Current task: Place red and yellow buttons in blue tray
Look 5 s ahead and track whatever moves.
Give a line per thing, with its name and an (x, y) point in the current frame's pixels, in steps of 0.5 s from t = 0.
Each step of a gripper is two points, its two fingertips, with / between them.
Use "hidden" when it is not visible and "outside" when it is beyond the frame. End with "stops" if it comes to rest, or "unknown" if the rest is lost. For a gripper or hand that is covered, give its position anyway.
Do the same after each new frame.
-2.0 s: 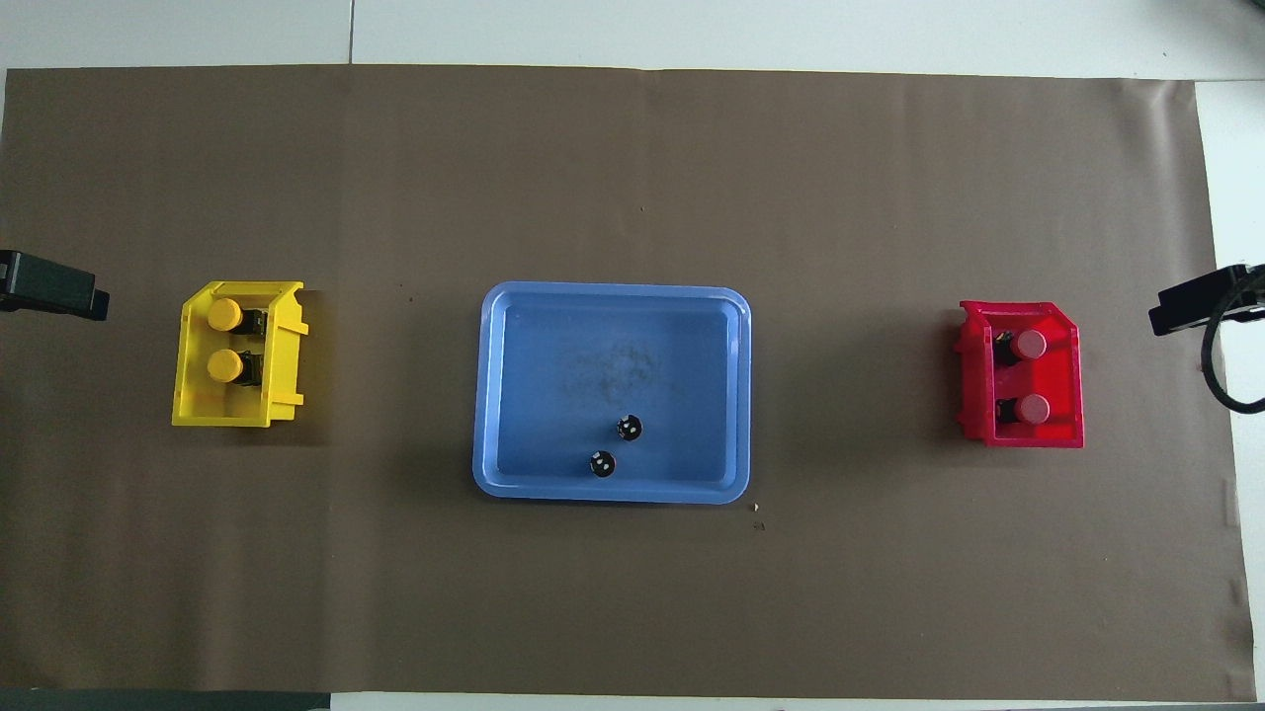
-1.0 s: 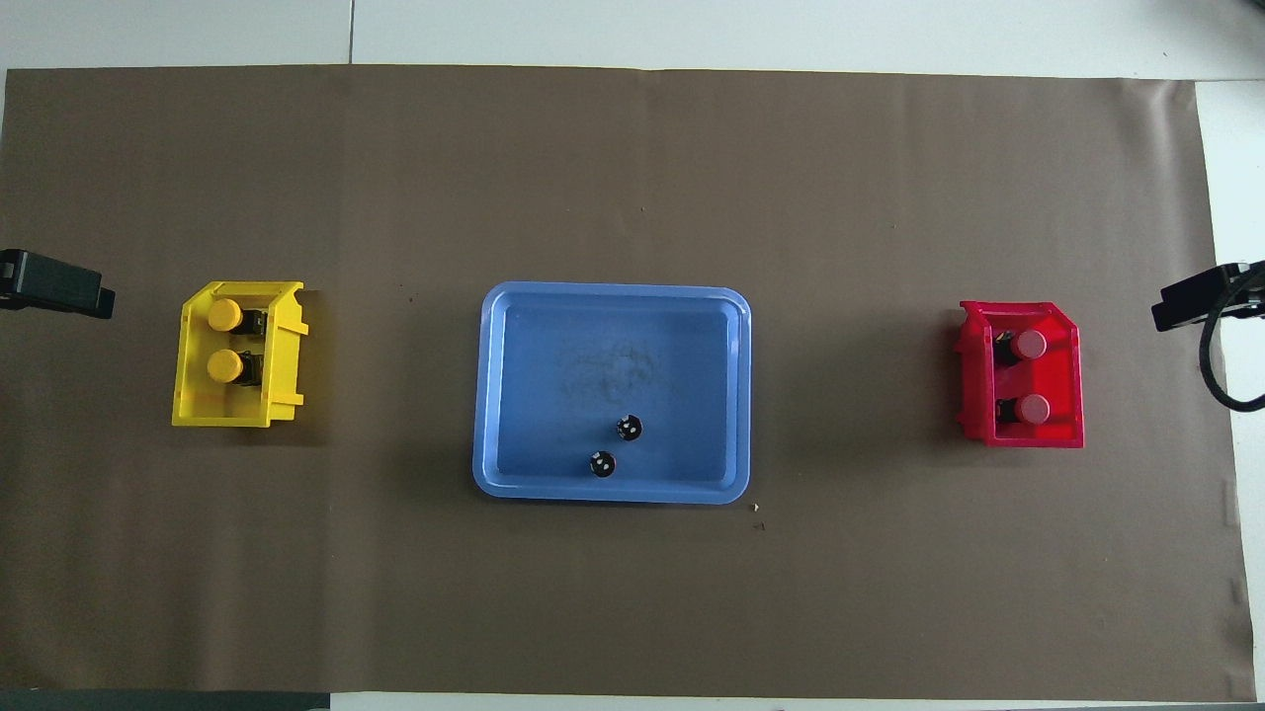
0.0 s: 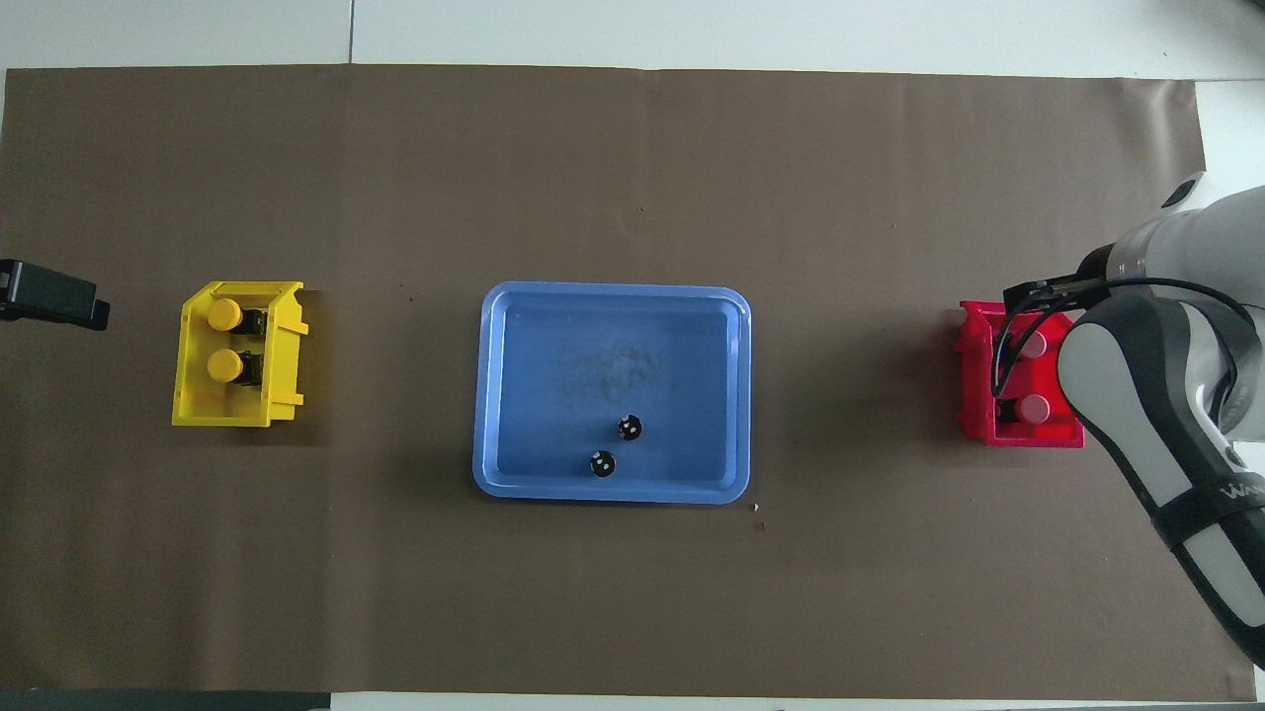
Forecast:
red push button: (1020, 346) (1020, 346) (1020, 346) (1020, 346) (1026, 332) (982, 271) (806, 265) hidden hidden (630, 336) (630, 336)
robot's left gripper: (92, 314)/outside (88, 321)/outside (91, 327)/outside (91, 327)/outside (126, 311)/(21, 309) (192, 291)/(108, 292) (228, 300)/(166, 301) (236, 306)/(177, 307) (248, 305)/(190, 307) (242, 310)/(209, 312) (230, 307)/(196, 308)
robot's right gripper: (1066, 298)/(1010, 304) (1058, 322)/(1005, 327) (1051, 335)/(1003, 339) (1051, 345)/(1009, 349) (1055, 331)/(1022, 335) (1021, 261)/(982, 265) (722, 296)/(686, 291) (639, 322)/(607, 316) (651, 339)/(616, 332) (826, 269)/(739, 258) (1122, 335)/(1039, 343)

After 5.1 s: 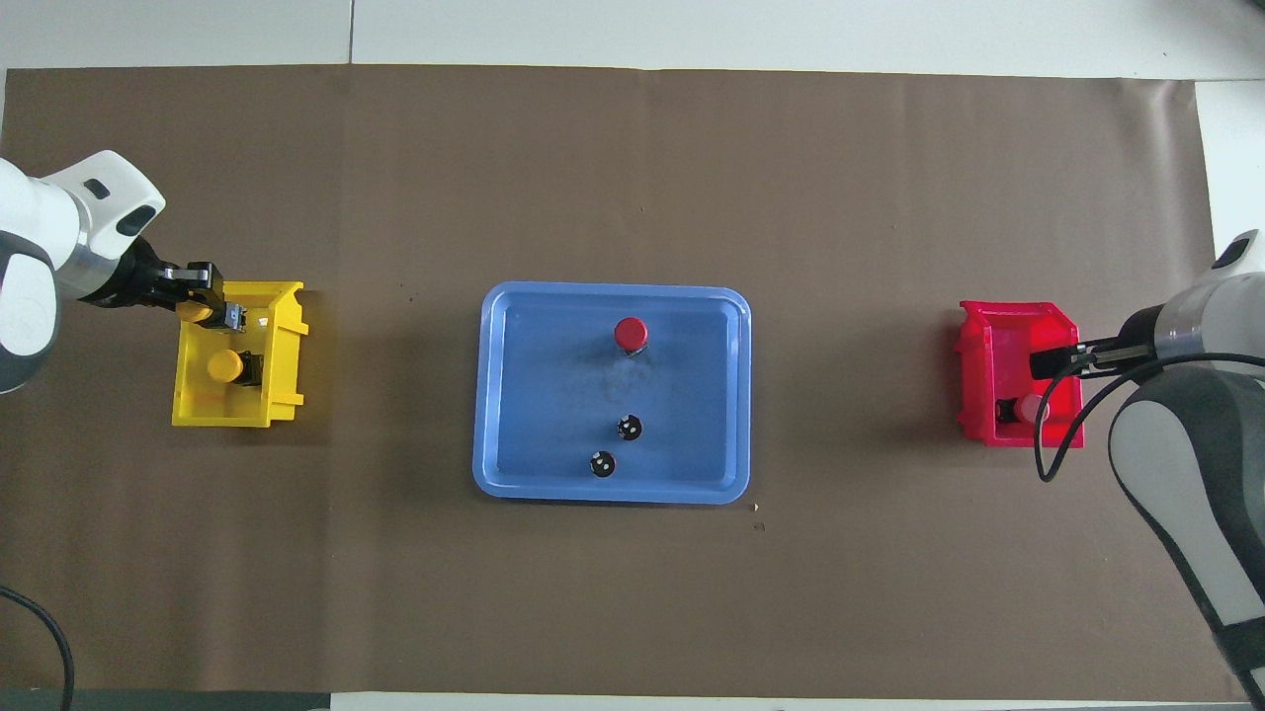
red push button: (1024, 409) (1024, 409) (1024, 409) (1024, 409) (1024, 409) (1055, 362) (845, 299) hidden hidden hidden (700, 344)
yellow push button: (209, 312) (226, 282) (484, 331) (534, 330) (569, 340) stops
robot's left gripper: (212, 299)/(177, 301) (224, 249)/(181, 256) (489, 311)/(453, 320) (543, 314)/(511, 324) (575, 327)/(545, 337) (564, 322)/(497, 340) (278, 284)/(181, 292) (100, 311)/outside (117, 322)/(17, 317) (112, 314)/(13, 312) (190, 348)/(114, 347)
robot's right gripper: (1112, 356)/(1036, 365) (1075, 375)/(1013, 383) (1066, 389)/(1008, 395) (1056, 400)/(1004, 405) (1043, 407)/(1006, 411) (1087, 362)/(1052, 367) (881, 277)/(842, 277) (730, 313)/(696, 310) (720, 344)/(688, 341) (726, 345)/(681, 340) (886, 257)/(799, 247)

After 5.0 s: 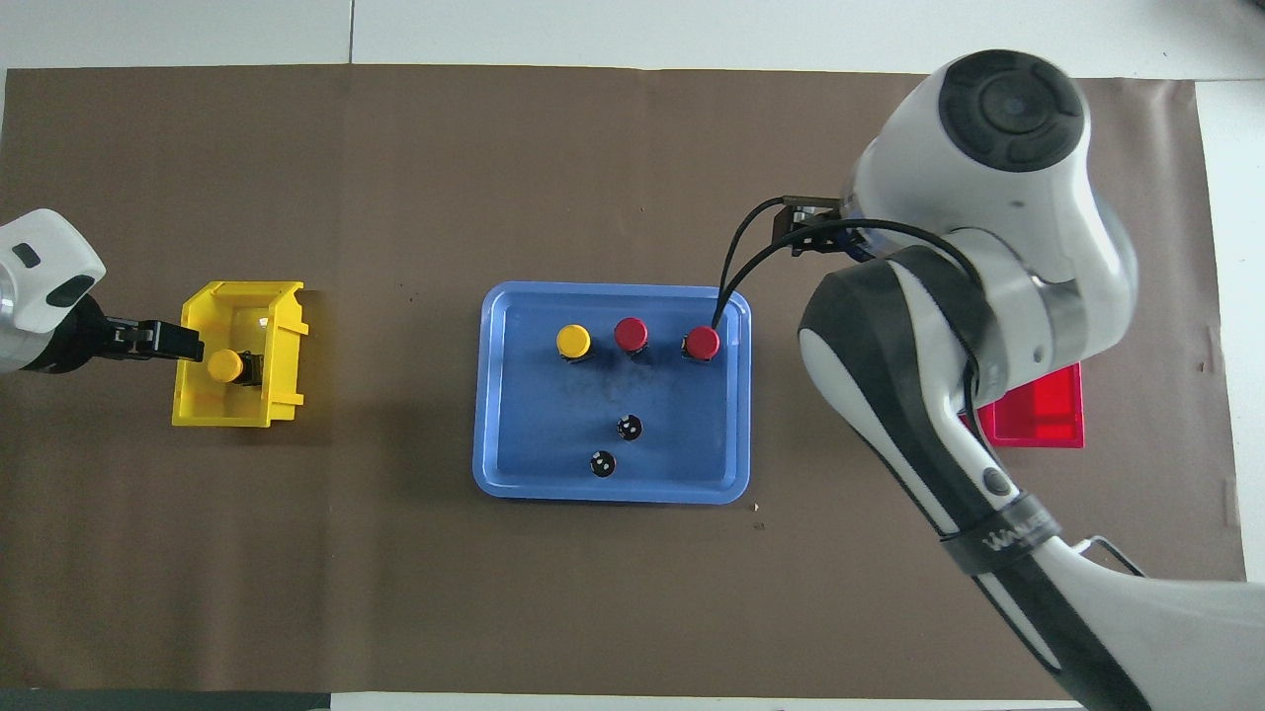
yellow push button: (235, 367) (235, 367) (235, 367) (235, 367) (228, 363) (306, 345) (421, 325) (496, 340) (514, 346) stops
robot's left gripper: (195, 350)/(122, 349) (237, 363)/(174, 363) (244, 363)/(185, 365) (247, 363)/(196, 365) (242, 361)/(206, 363) (168, 303)/(129, 308) (447, 320)/(413, 325) (507, 329)/(475, 334) (521, 338)/(490, 342) (534, 335)/(473, 344) (452, 315)/(367, 317)
robot's right gripper: (912, 250)/(823, 240) (1226, 275)/(1107, 270) outside/(1188, 321) outside/(1189, 338) stops

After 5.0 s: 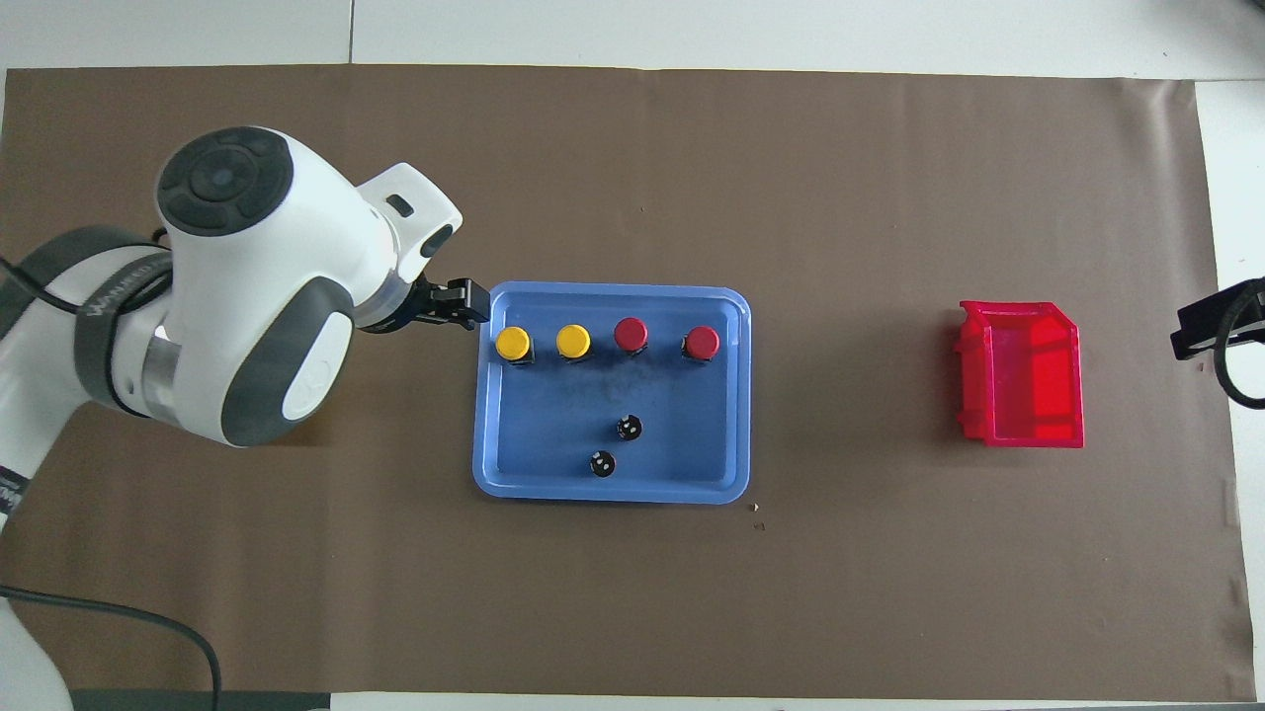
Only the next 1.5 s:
robot's left gripper: (464, 317)/(381, 320) (194, 308)/(97, 310) (129, 301)/(26, 296) (127, 303)/(21, 296)

